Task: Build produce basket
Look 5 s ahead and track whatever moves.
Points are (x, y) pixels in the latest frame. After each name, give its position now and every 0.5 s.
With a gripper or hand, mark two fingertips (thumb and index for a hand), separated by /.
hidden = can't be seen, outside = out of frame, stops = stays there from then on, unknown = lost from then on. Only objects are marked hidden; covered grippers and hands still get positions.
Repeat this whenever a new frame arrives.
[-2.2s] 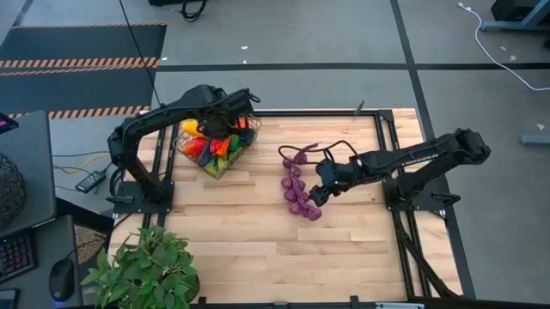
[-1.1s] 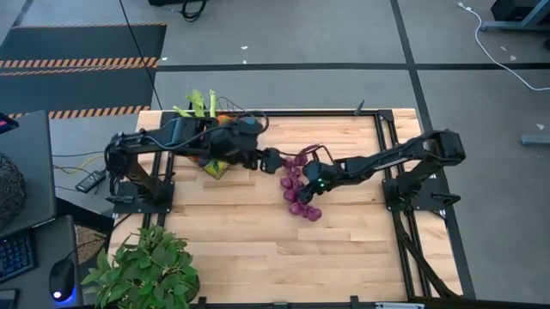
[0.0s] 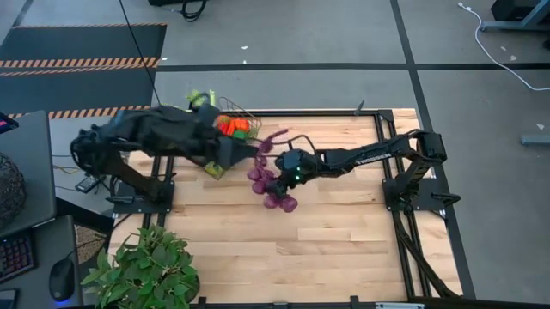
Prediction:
string of purple onions: (270, 177) (247, 138) (229, 124) (227, 125) stops
robot's left gripper: (247, 145)/(260, 152) (243, 118)/(251, 123) (247, 114)/(253, 118) (248, 115)/(254, 119) (248, 115)/(254, 120) (247, 117)/(254, 121) (247, 118)/(254, 123) (247, 120)/(254, 126) (246, 122)/(254, 130) (253, 118)/(262, 137) (269, 110)/(281, 127)
robot's right gripper: (266, 190)/(272, 185) (238, 151)/(243, 146) (217, 133)/(223, 130) (209, 133)/(215, 132) (208, 137)/(215, 135) (208, 129)/(213, 128) (208, 115)/(213, 113) (212, 127)/(219, 123) (217, 119)/(223, 113) (254, 117)/(258, 106) (311, 123)/(314, 114)

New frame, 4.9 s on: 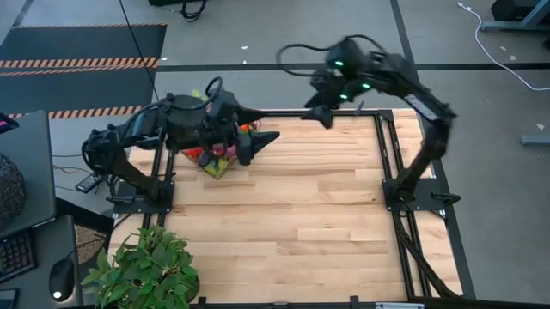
robot's left gripper: (266, 114)/(278, 133) (280, 117)/(288, 127) (276, 137)/(276, 138) (238, 144)/(238, 144) (220, 155)/(220, 155) (215, 164)/(215, 164) (216, 174)/(216, 174) (217, 178)/(217, 178) (219, 175)/(219, 175) stops
robot's right gripper: (299, 119)/(302, 109) (338, 146)/(338, 145) (355, 143)/(355, 142) (364, 143)/(364, 143) (372, 151)/(372, 151) (380, 145)/(380, 145) (370, 161)/(370, 161) (371, 154)/(371, 154) (347, 158)/(347, 158) (345, 151)/(345, 151) (343, 162)/(343, 162)

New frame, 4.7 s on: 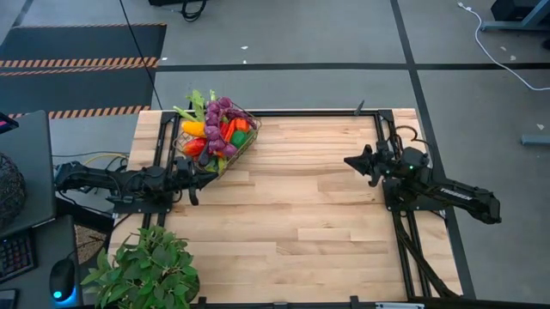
robot's right gripper: (343, 158)/(343, 158) (343, 163)/(343, 162) (344, 173)/(343, 172) (340, 172)/(340, 171) (336, 175)/(336, 175) stops

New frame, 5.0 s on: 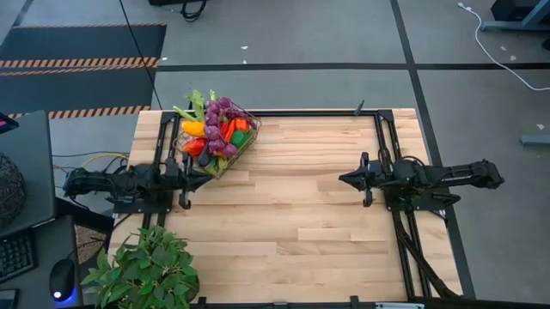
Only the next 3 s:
human hand: outside outside outside outside (27, 296)/(48, 269) (36, 286)/(52, 262) (39, 283)/(54, 265)

